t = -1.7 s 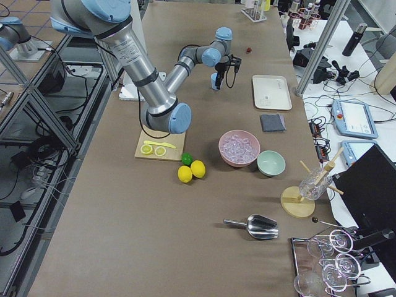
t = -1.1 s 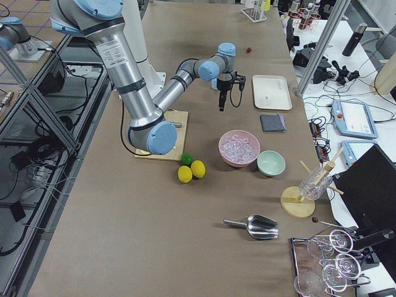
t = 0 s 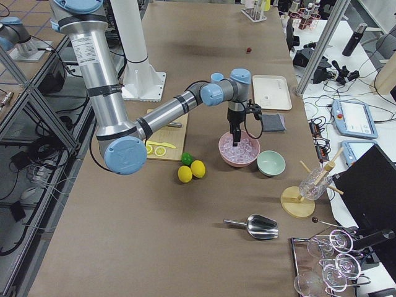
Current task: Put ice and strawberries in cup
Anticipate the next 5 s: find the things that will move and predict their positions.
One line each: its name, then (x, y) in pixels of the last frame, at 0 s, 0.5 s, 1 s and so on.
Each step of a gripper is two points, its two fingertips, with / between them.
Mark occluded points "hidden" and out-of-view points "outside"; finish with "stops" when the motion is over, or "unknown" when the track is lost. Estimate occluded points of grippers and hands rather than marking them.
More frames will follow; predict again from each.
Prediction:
left gripper: (235, 147)/(235, 144) (236, 146)/(238, 142) (236, 150)/(240, 146) (236, 154)/(241, 150) (235, 157)/(240, 153) (234, 158)/(239, 154) (234, 158)/(239, 154) (233, 157)/(238, 154) (232, 156)/(237, 153) stops

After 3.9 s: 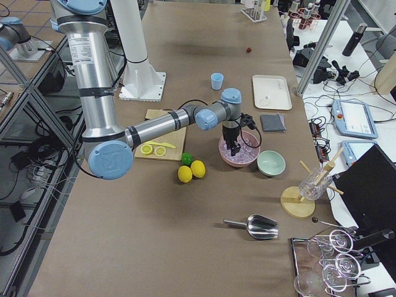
clear ice cube: (231, 154) (231, 154) (231, 154) (231, 154) (230, 137) (230, 120) (222, 104) (213, 88) (210, 79) (213, 76) (216, 74)
left gripper: (233, 157)/(238, 153) (232, 156)/(236, 153) (231, 156)/(235, 153) (230, 156)/(234, 153) (229, 139)/(233, 136) (229, 122)/(232, 119) (222, 105)/(224, 103) (212, 89)/(214, 87) (210, 80)/(210, 78) (214, 77)/(213, 75) (217, 74)/(215, 73)

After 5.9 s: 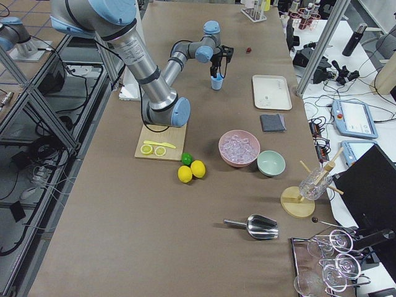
left gripper: (215, 79)/(212, 76) (219, 87)/(217, 84) (222, 96)/(222, 94) (227, 116)/(227, 113) (232, 135)/(233, 133) (234, 159)/(235, 156) (232, 175)/(234, 171) (231, 180)/(233, 177) (229, 184)/(231, 182) (230, 184)/(233, 182) (229, 190)/(233, 188)
right gripper: outside outside outside outside outside outside outside outside (244, 16)/(244, 14) (245, 35)/(245, 33) (246, 44)/(246, 42)

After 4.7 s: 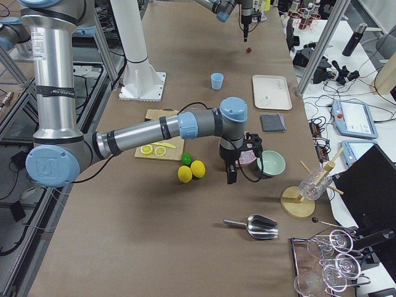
left gripper: (230, 184)/(233, 182) (229, 194)/(232, 192) (228, 203)/(231, 201) (227, 212)/(230, 211) (226, 220)/(230, 219) (226, 229)/(229, 228) (225, 231)/(229, 231) (225, 234)/(229, 233) (224, 238)/(228, 237) (223, 242)/(227, 242) (222, 243)/(226, 242)
right gripper: (245, 42)/(246, 40) (246, 45)/(247, 43) (247, 49)/(247, 46) (248, 51)/(248, 48) (248, 52)/(248, 49) (248, 52)/(248, 49) (248, 53)/(248, 50) (248, 53)/(249, 50) (249, 52)/(249, 49) (250, 51)/(250, 49) (242, 52)/(242, 50)

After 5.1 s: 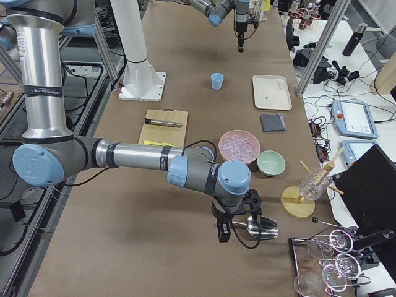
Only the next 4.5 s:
red strawberry: (241, 51) (228, 61) (217, 70) (214, 73) (213, 74) hidden hidden hidden hidden hidden
left gripper: (222, 243)/(226, 242) (224, 240)/(228, 240) (226, 238)/(230, 238) stops
right gripper: (241, 53)/(241, 50) (228, 62)/(228, 60) (217, 71)/(217, 69) (214, 74)/(214, 71) (214, 73)/(214, 71) (220, 64)/(220, 61) (228, 45)/(228, 42) (236, 26)/(236, 23) (238, 14)/(238, 12) (233, 8)/(233, 6)

